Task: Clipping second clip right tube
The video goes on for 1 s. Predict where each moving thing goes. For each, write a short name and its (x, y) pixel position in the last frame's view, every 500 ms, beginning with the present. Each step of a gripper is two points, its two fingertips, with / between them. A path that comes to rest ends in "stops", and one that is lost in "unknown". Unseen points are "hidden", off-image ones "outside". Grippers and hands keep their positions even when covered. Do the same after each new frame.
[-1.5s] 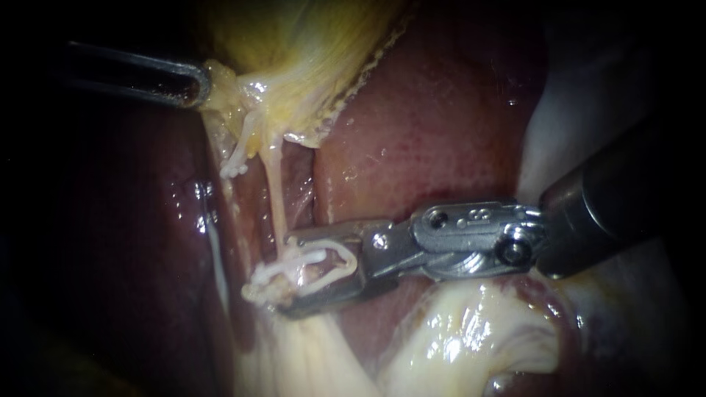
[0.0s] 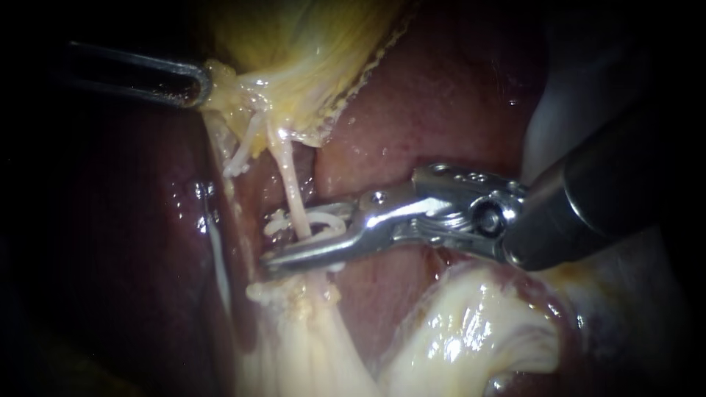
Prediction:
white surgical clip: (306, 234) (307, 253) (303, 265)
right gripper: (272, 221)/(263, 266) (269, 243)/(258, 290) (263, 260)/(256, 282)

